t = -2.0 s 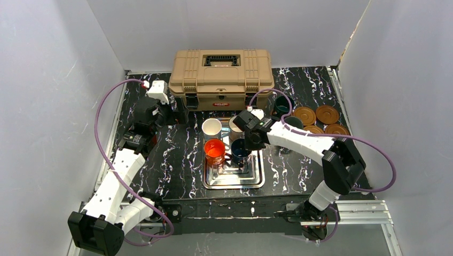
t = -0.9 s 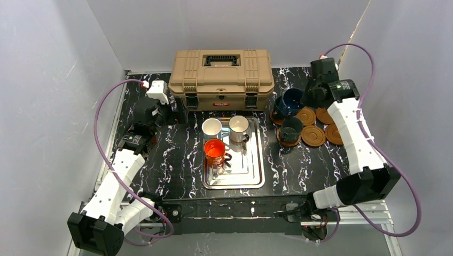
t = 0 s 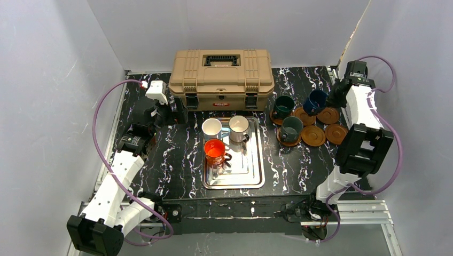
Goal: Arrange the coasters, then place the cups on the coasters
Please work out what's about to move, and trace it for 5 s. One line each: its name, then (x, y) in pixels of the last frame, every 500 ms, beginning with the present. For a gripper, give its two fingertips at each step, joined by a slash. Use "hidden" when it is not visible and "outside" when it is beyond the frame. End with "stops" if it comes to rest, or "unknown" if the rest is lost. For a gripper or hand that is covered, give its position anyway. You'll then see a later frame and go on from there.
dark blue mug: (316, 103) (315, 108) (311, 109) (309, 110) stops
right gripper: (325, 101)/(328, 103) (323, 106)/(326, 108) (318, 107)/(321, 109) (315, 107)/(319, 109) (313, 107)/(317, 110) (312, 107)/(317, 110) (311, 107)/(318, 111) (310, 101)/(324, 111) (312, 83)/(319, 100) (279, 103)/(285, 113) (254, 114)/(255, 127)

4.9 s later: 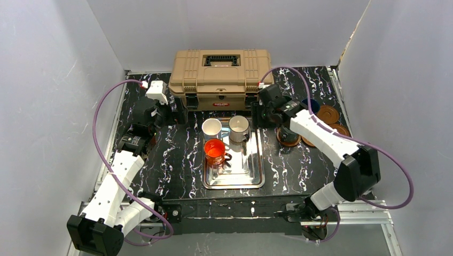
cream ribbed mug: (239, 129) (239, 129) (238, 129) (235, 132) (233, 134) (233, 134) (235, 136) (259, 128) (291, 117) (318, 116) (320, 126)
right gripper: (255, 113)/(256, 127) (245, 118)/(250, 126) (241, 126)/(248, 128) (238, 132)/(245, 133) (234, 130)/(242, 130) (236, 129)/(241, 127) (240, 131)/(245, 129) (267, 123)/(271, 123) (300, 113)/(304, 114) (328, 113)/(332, 116) (330, 123)/(333, 127)

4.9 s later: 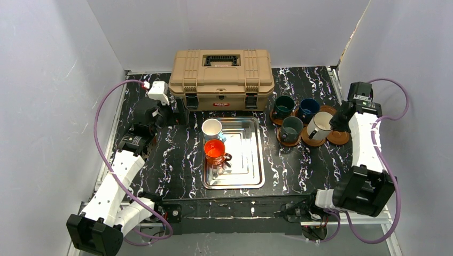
right gripper: (330, 123)/(333, 127) (328, 124)/(331, 127) (326, 125)/(329, 129) (325, 125)/(329, 129) (324, 124)/(330, 129) (323, 120)/(334, 128) (324, 109)/(336, 119) (294, 106)/(301, 117) (251, 107)/(254, 119) (215, 111)/(219, 123) (212, 123)/(219, 126)

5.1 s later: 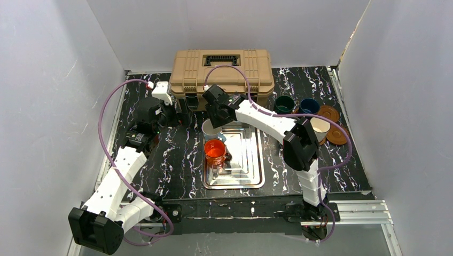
light blue mug with white inside: (212, 131) (212, 131) (236, 116) (283, 95) (328, 93) (340, 97) (338, 102) (335, 105) (333, 107) stops
right gripper: (213, 127)/(220, 126) (215, 127)/(219, 126) (242, 113)/(246, 113) (292, 92)/(295, 95) (337, 89)/(340, 93) (344, 91)/(349, 97) (343, 95)/(347, 101) (340, 98)/(344, 104) (337, 100)/(341, 106) stops

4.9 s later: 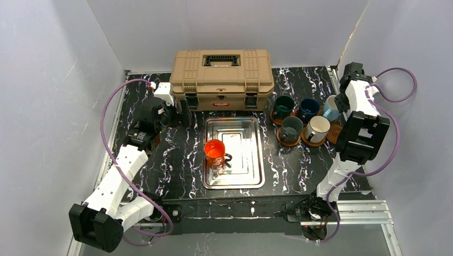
right gripper: (335, 101)/(340, 107) (335, 101)/(340, 108) (334, 98)/(343, 110) (333, 95)/(347, 112) (333, 92)/(349, 108) (304, 101)/(314, 112) (252, 118)/(255, 132) (219, 136)/(228, 150) (210, 143)/(219, 151) (214, 147)/(219, 147) (219, 148)/(223, 145)

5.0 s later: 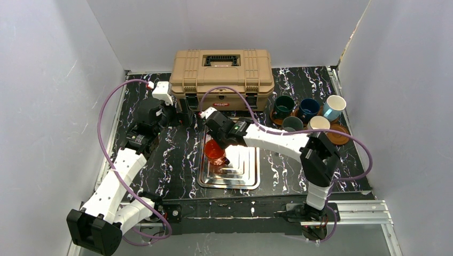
orange mug: (215, 152) (237, 139) (295, 114) (331, 115) (348, 118) (346, 125) (342, 128) stops
right gripper: (219, 148)/(224, 145) (241, 137)/(245, 135) (300, 112)/(304, 113) (337, 113)/(341, 116) (355, 116)/(358, 120) (353, 121)/(356, 125) (350, 123)/(354, 127) (348, 124)/(352, 128) (348, 124)/(351, 128) (348, 123)/(352, 128) (346, 120)/(355, 130)

